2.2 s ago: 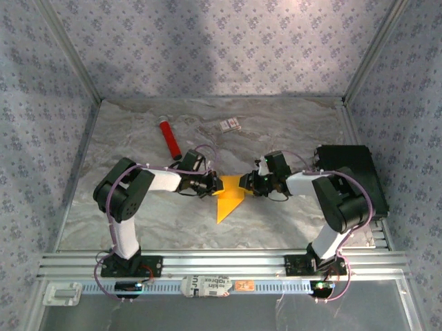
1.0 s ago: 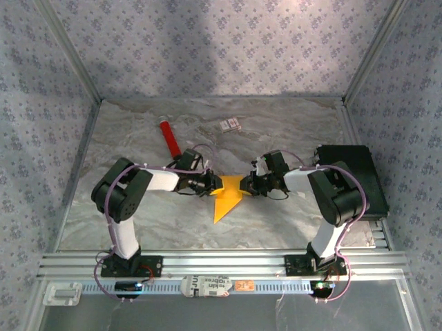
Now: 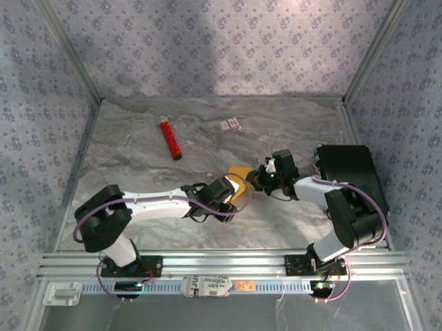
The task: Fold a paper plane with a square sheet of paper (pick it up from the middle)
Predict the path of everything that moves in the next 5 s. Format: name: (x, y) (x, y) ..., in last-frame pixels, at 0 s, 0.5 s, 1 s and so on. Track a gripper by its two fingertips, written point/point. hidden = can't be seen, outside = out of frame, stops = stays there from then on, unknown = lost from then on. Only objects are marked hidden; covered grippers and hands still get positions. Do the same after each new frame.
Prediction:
robot's left gripper: (222, 204)/(232, 211) (222, 202)/(229, 207) (221, 202)/(226, 206) (222, 202)/(224, 204) (221, 201)/(224, 204) (222, 202)/(222, 202) (224, 201)/(224, 201) (228, 202)/(228, 202) (231, 205)/(231, 205) stops
robot's right gripper: (244, 180)/(245, 181) (244, 179)/(245, 180) (244, 179)/(245, 180) (244, 179)/(245, 180) (244, 179)/(245, 180) (244, 179)/(245, 180) (246, 177)/(252, 183) (248, 176)/(254, 183) (248, 179)/(254, 184) (249, 181)/(255, 186) (242, 176)/(251, 184)

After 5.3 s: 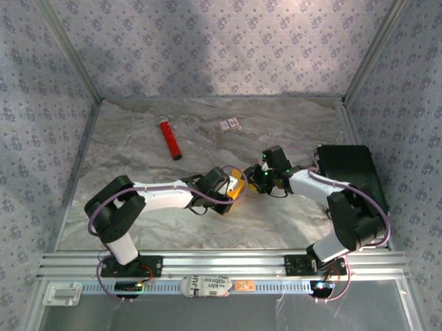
robot's right gripper: (242, 179)/(249, 185) (244, 181)/(245, 182) (243, 180)/(244, 180) (243, 180)/(243, 180) (243, 180)/(243, 180) (243, 180)/(244, 180) (243, 179)/(247, 183) (253, 176)/(260, 182) (250, 180)/(256, 184) (246, 183)/(250, 185) (237, 189)/(239, 190)

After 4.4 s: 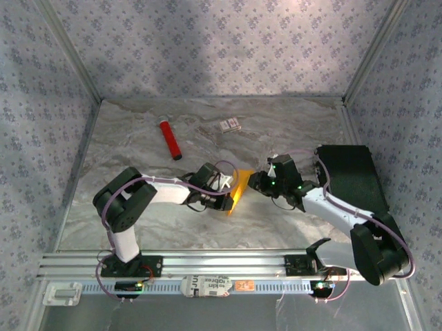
robot's right gripper: (248, 182)/(253, 184) (238, 188)/(240, 189) (236, 185)/(237, 186) stops

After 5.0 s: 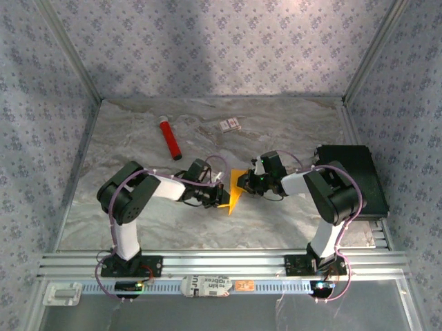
robot's left gripper: (232, 204)/(232, 204) (231, 206)/(232, 206) (231, 208)/(231, 208) (230, 212)/(230, 212) (229, 213)/(229, 213) (226, 219)/(226, 219) (235, 199)/(235, 199) (241, 198)/(241, 198) (239, 207)/(239, 207) (234, 214)/(234, 213) (228, 219)/(228, 219)

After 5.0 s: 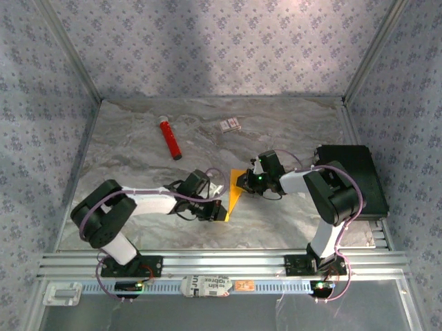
orange folded paper: (237, 185) (237, 185) (237, 185) (235, 189) (233, 192) (235, 188) (237, 183) (237, 185) (234, 192) stops
robot's left gripper: (228, 220)/(228, 220) (235, 199)/(235, 199) (236, 197)/(236, 197) (232, 202)/(232, 202) (229, 205)/(229, 205) (229, 205)/(229, 205) (229, 206)/(229, 206) (223, 201)/(223, 201) (234, 200)/(234, 200) (234, 205)/(234, 205) (233, 206)/(233, 206)
robot's right gripper: (235, 186)/(237, 186) (235, 185)/(236, 186) (235, 185)/(237, 186) (237, 185)/(238, 186) (235, 187)/(236, 188) (233, 190)/(234, 191) (241, 178)/(242, 179) (241, 179)/(242, 180) (235, 190)/(236, 191) (235, 190)/(236, 191) (243, 182)/(244, 183)

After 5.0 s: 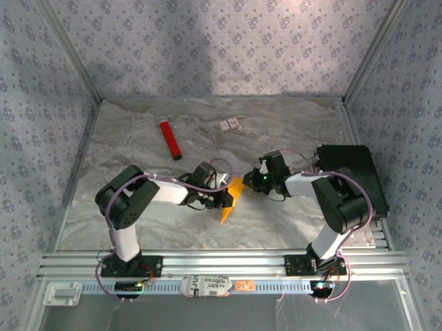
robot's left gripper: (233, 206)/(233, 206) (233, 206)/(233, 206) (233, 206)/(233, 206) (233, 206)/(233, 206) (233, 206)/(233, 206) (225, 201)/(230, 200) (216, 200)/(221, 198) (218, 206)/(224, 204) (224, 209)/(227, 208) (226, 210)/(229, 209) (230, 210)/(231, 209)
robot's right gripper: (243, 182)/(244, 183) (248, 175)/(249, 176) (235, 186)/(236, 186) (243, 178)/(244, 179) (251, 171)/(253, 172) (245, 181)/(249, 183) (237, 193)/(242, 195) (236, 195)/(241, 197) (238, 199)/(242, 201) stops

